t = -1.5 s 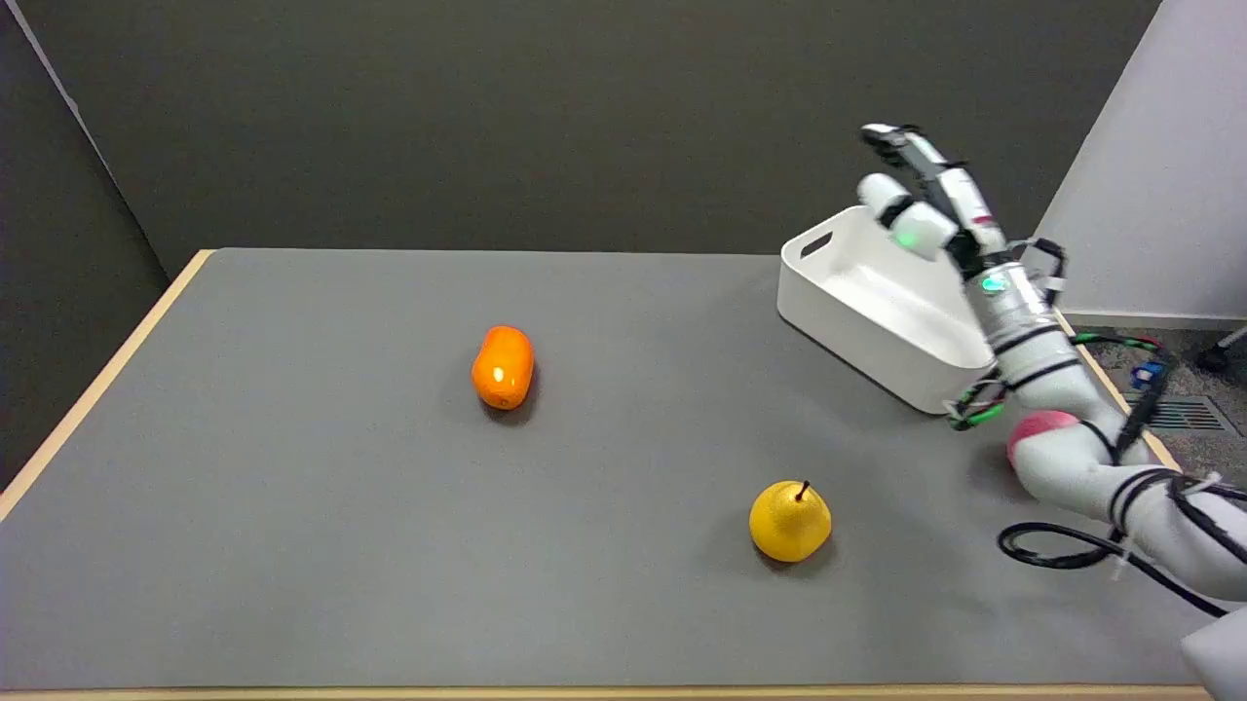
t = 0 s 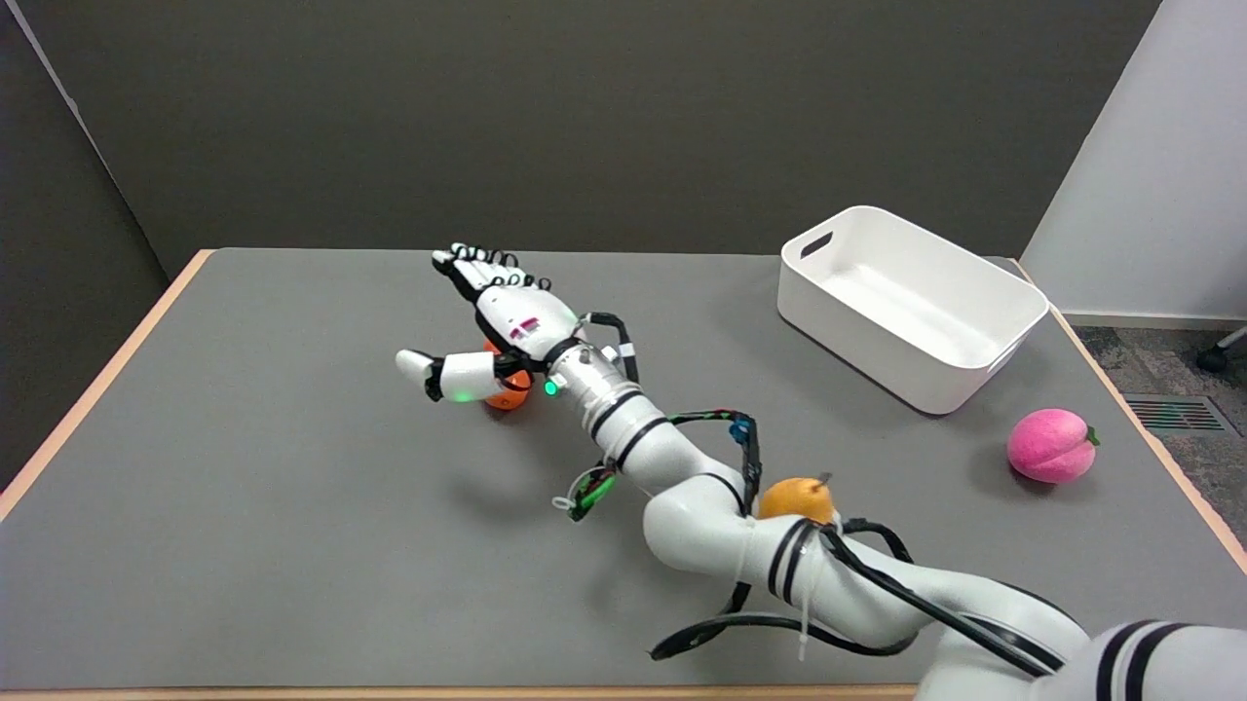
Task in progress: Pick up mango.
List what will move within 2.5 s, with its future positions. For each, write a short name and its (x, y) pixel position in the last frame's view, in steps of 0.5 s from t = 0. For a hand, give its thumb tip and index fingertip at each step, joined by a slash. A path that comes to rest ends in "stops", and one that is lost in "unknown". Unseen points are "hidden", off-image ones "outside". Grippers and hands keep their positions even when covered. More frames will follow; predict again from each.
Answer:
white robot hand: (397, 358)/(434, 257) (417, 381)/(440, 288) (436, 404)/(445, 319) (464, 415)/(470, 333) (495, 419)/(493, 341) (514, 405)/(520, 335)

